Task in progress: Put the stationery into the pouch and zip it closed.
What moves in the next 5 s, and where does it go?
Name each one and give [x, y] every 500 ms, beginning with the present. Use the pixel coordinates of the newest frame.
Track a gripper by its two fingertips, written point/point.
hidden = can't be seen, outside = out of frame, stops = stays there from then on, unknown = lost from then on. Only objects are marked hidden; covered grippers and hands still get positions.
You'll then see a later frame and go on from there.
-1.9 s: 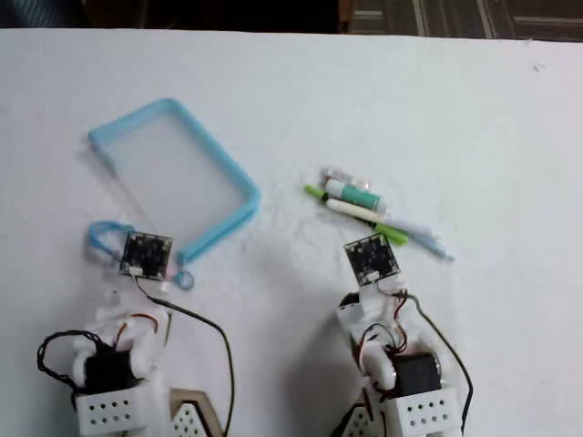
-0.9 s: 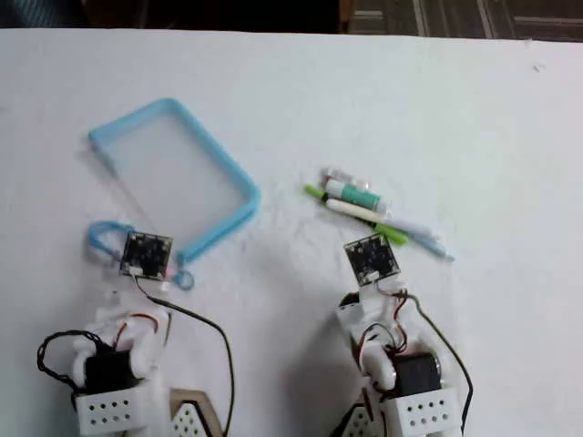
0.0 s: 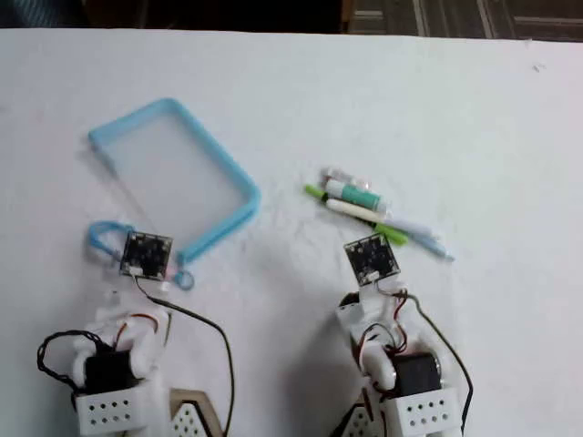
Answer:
left gripper: [151, 297]/[144, 296] [151, 297]/[144, 296] [151, 297]/[144, 296] [151, 297]/[144, 296] [151, 297]/[144, 296] [151, 297]/[144, 296] [151, 297]/[144, 296] [144, 297]/[137, 296] [77, 307]/[70, 309] [50, 311]/[44, 314] [50, 311]/[44, 314]
right gripper: [351, 294]/[358, 291] [351, 294]/[358, 291] [351, 294]/[358, 291] [351, 294]/[358, 291] [350, 288]/[358, 286] [350, 274]/[358, 272] [326, 238]/[337, 235] [254, 223]/[264, 214] [207, 249]/[230, 237] [179, 266]/[218, 250] [184, 273]/[241, 241]

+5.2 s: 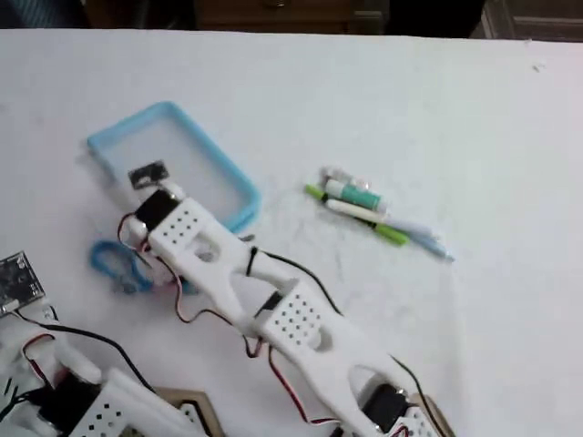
blue-trimmed mesh zipper pouch: [174, 180] [179, 175] [185, 170] stops
right gripper: [187, 276]/[251, 238] [210, 258]/[265, 220] [234, 239]/[279, 202] [210, 251]/[253, 224] [187, 263]/[227, 245] [170, 275]/[213, 257] [184, 278]/[249, 231] [196, 264]/[270, 217] [191, 285]/[260, 246] [176, 286]/[208, 267] [190, 284]/[204, 277]

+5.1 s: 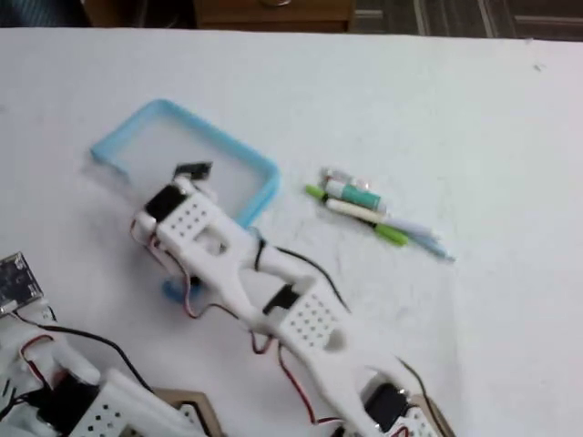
blue-trimmed mesh zipper pouch: [185, 170] [187, 171] [195, 175] [202, 178] stops
left gripper: [50, 311]/[44, 314] [57, 300]/[51, 304] [89, 263]/[83, 267] [121, 225]/[116, 231] [136, 213]/[130, 216] [138, 210]/[133, 213] [173, 208]/[168, 209] [190, 206]/[185, 208] stops
right gripper: [194, 284]/[206, 279] [243, 310]/[255, 306] [275, 312]/[287, 307] [308, 313]/[318, 309] [303, 307]/[313, 303] [312, 310]/[321, 306] [313, 316]/[322, 311] [312, 312]/[321, 308] [316, 306]/[325, 302] [318, 307]/[327, 302] [318, 295]/[327, 291]

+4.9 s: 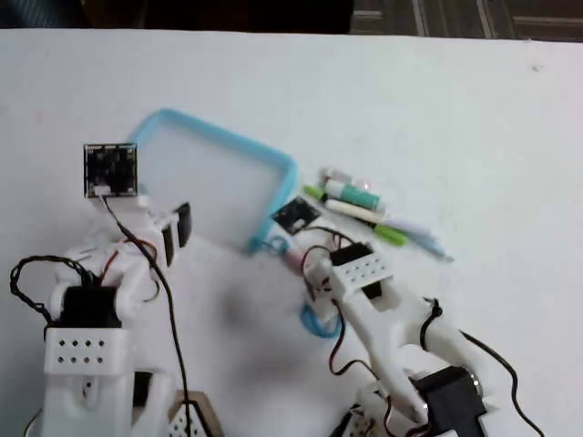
blue-trimmed mesh zipper pouch: [202, 178] [200, 178] [200, 177] [202, 176] [204, 174] [211, 172] [251, 163] [254, 251] [221, 289] [215, 269] [206, 263]
left gripper: [189, 205]/[183, 207] [190, 206]/[185, 208] [268, 230]/[257, 225] [287, 269]/[251, 239] [268, 244]/[240, 224] [228, 220]/[209, 208] [164, 218]/[143, 214] [121, 234]/[90, 235] [115, 227]/[78, 231] [137, 211]/[96, 214] [129, 198]/[90, 203]
right gripper: [320, 304]/[329, 300] [309, 260]/[318, 256] [322, 228]/[331, 224] [338, 211]/[347, 208] [338, 210]/[347, 207] [335, 193]/[346, 191] [348, 133]/[360, 126] [300, 119]/[312, 106] [247, 116]/[256, 104] [244, 126]/[252, 114] [237, 132]/[246, 121]

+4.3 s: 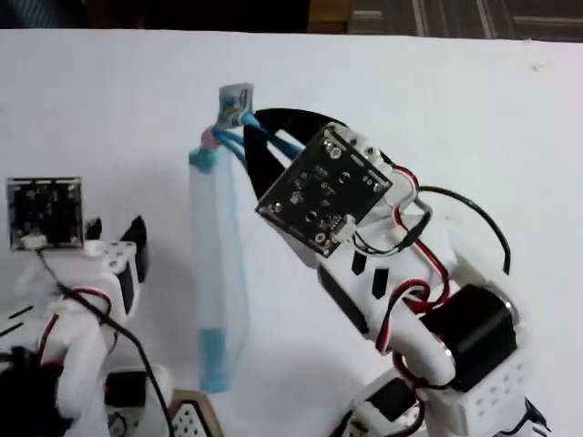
blue-trimmed mesh zipper pouch: [219, 271] [210, 265] [201, 260] [194, 254] [194, 252] [194, 249] [193, 249] [192, 246] [195, 240] [203, 214] [206, 202]
left gripper: [140, 216]/[98, 218] [132, 203]/[92, 207] [125, 190]/[86, 196] [118, 183]/[80, 190] [115, 200]/[77, 208] [112, 217]/[73, 226] [105, 223]/[62, 239] [115, 246]/[62, 257] [131, 251]/[76, 256] [126, 229]/[93, 223] [124, 216]/[90, 219]
right gripper: [247, 124]/[255, 112] [240, 129]/[248, 118] [233, 135]/[241, 124] [227, 140]/[236, 130] [226, 142]/[234, 132] [225, 144]/[233, 134] [221, 145]/[230, 137] [216, 145]/[226, 136] [221, 141]/[230, 132] [247, 127]/[256, 118] [261, 122]/[270, 114]

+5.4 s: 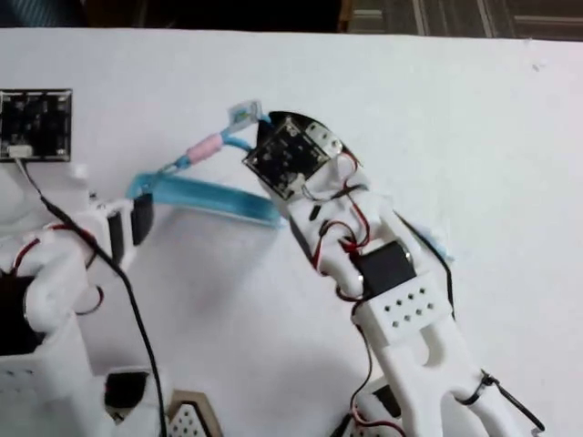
blue-trimmed mesh zipper pouch: [206, 201] [204, 198] [204, 197] [203, 197] [201, 188] [194, 168] [185, 158] [178, 176] [160, 169] [148, 145] [152, 146]
left gripper: [151, 195]/[113, 200] [133, 180]/[100, 187] [135, 175]/[105, 178] [136, 172]/[114, 171] [134, 169]/[126, 165] [133, 155]/[127, 150] [130, 148]/[125, 144] [119, 159]/[115, 155] [93, 165]/[89, 160] [89, 137]/[85, 133] [97, 129]/[92, 124]
right gripper: [261, 121]/[270, 113] [261, 121]/[270, 113] [261, 121]/[270, 113] [261, 121]/[270, 113] [265, 119]/[274, 111] [299, 108]/[308, 101] [343, 99]/[353, 92] [373, 110]/[384, 104] [343, 135]/[398, 106] [308, 207]/[357, 160] [342, 202]/[375, 177]

